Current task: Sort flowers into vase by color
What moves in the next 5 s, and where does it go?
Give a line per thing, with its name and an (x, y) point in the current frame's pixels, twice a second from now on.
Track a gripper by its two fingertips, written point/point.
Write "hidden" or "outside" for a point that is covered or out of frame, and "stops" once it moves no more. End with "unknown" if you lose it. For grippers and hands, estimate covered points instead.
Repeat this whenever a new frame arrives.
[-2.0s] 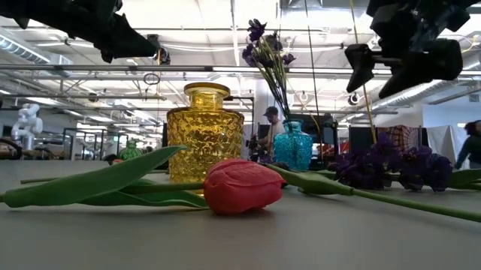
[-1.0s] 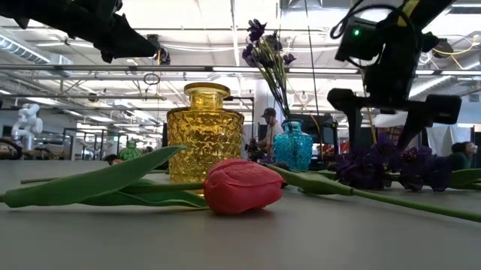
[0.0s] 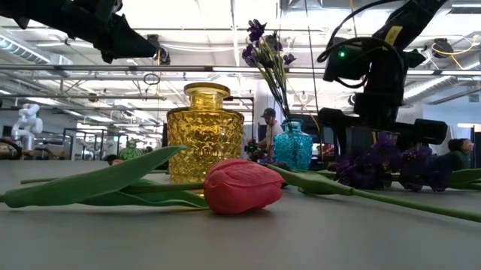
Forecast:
purple flower bunch: (391, 165) (391, 165) (376, 163) (358, 161) (341, 110) (337, 48) (337, 13) (330, 16) (329, 31) (329, 35) (324, 40)
robot's left gripper: (154, 54)/(155, 50) (154, 54)/(155, 50) (153, 57)/(155, 53) (153, 57)/(155, 53) (153, 57)/(154, 53) (153, 57)/(154, 53) (152, 60)/(153, 56) (152, 60)/(153, 56) (153, 61)/(154, 57) (156, 72)/(158, 69) (159, 68)/(161, 64)
robot's right gripper: (383, 179)/(344, 169) (376, 179)/(352, 174) (368, 177)/(367, 177) (365, 176)/(365, 176) (349, 145)/(348, 145) (337, 67)/(336, 67) outside (322, 15)/(322, 15) (326, 38)/(326, 38) (330, 28)/(330, 28) (324, 36)/(324, 36)

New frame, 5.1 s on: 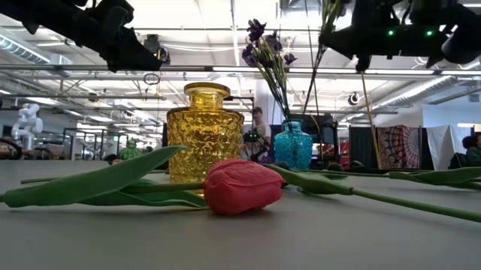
purple flower bunch: (323, 40) (312, 43) (306, 55) (303, 63) (300, 70) stops
robot's left gripper: (159, 68)/(161, 64) (159, 68)/(161, 64) (159, 68)/(161, 64) (159, 68)/(161, 64) (159, 68)/(161, 64) (160, 68)/(161, 63) (163, 65)/(164, 59) (193, 74)/(195, 67) (214, 105)/(219, 98) (228, 117)/(235, 111) (238, 134)/(247, 129)
robot's right gripper: (320, 39)/(320, 40) (309, 41)/(309, 41) (302, 52)/(302, 52) (299, 54)/(302, 58) (297, 62)/(302, 69) (297, 61)/(304, 68) (315, 61)/(321, 67) (332, 73)/(335, 79) (341, 93)/(343, 98) (348, 104)/(350, 109) (351, 109)/(354, 114)

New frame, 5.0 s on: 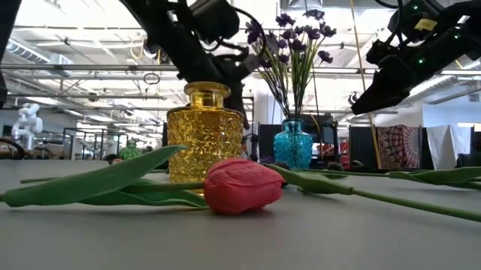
robot's left gripper: (238, 134)/(247, 129) (236, 157)/(246, 153) (246, 150)/(256, 144) (246, 173)/(257, 169) (248, 169)/(258, 166) (249, 165)/(259, 162) (249, 173)/(258, 170) (258, 172)/(267, 169) (268, 165)/(277, 160) (265, 167)/(274, 162) (263, 175)/(273, 171)

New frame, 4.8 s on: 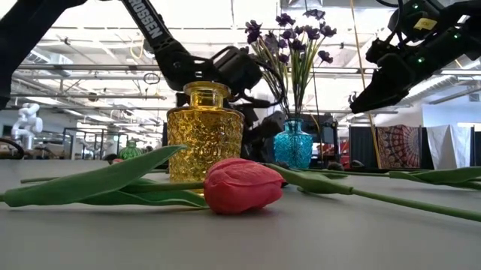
purple flower bunch: (248, 160) (248, 160) (249, 160) (249, 156) (240, 144) (218, 129) (198, 102) (181, 56) (164, 11) (100, 2) (105, 2)
robot's left gripper: (263, 175)/(272, 171) (265, 173)/(274, 169) (267, 173)/(268, 173) (262, 162)/(262, 162) (238, 139)/(238, 139) (213, 119)/(213, 119) (186, 87)/(186, 87) (163, 47)/(163, 46) (148, 7)/(148, 7) outside outside
robot's right gripper: (350, 108)/(352, 112) (350, 108)/(353, 113) (350, 108)/(353, 113) (351, 108)/(353, 113) (352, 110)/(354, 115) (355, 113)/(357, 118) (354, 111)/(356, 117) (352, 106)/(353, 114) (347, 76)/(341, 91) (350, 34)/(335, 56) (331, 16)/(316, 40)

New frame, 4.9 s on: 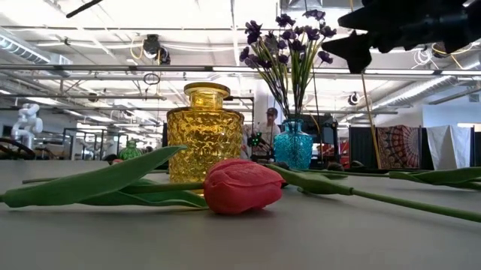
purple flower bunch: (96, 2) (140, 2) (191, 2) (243, 2) (265, 2) (288, 3) (288, 4) (288, 4) (292, 4) (314, 3) (336, 2)
robot's left gripper: outside outside outside outside outside outside outside outside outside outside (264, 14)/(268, 9)
robot's right gripper: (337, 22)/(322, 45) (314, 10)/(301, 35) outside/(300, 8) outside outside outside outside outside outside outside outside

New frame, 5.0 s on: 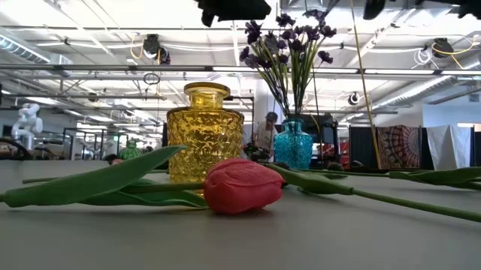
purple flower bunch: (336, 2) (363, 9) (365, 29) (351, 49) (335, 46) (338, 64) (323, 69) (316, 67) (314, 65) (312, 66) (311, 69)
robot's left gripper: (264, 14)/(268, 9) (252, 27)/(256, 25) (252, 27)/(256, 24) (252, 26)/(257, 23) (252, 27)/(256, 25) (251, 30)/(255, 27) stops
robot's right gripper: outside outside (360, 21)/(360, 21) (344, 48)/(344, 48) (327, 44)/(327, 44) (328, 62)/(328, 62) (315, 66)/(315, 66) (307, 62)/(307, 62) (304, 52)/(304, 52) (303, 51)/(303, 51) (300, 54)/(300, 54)

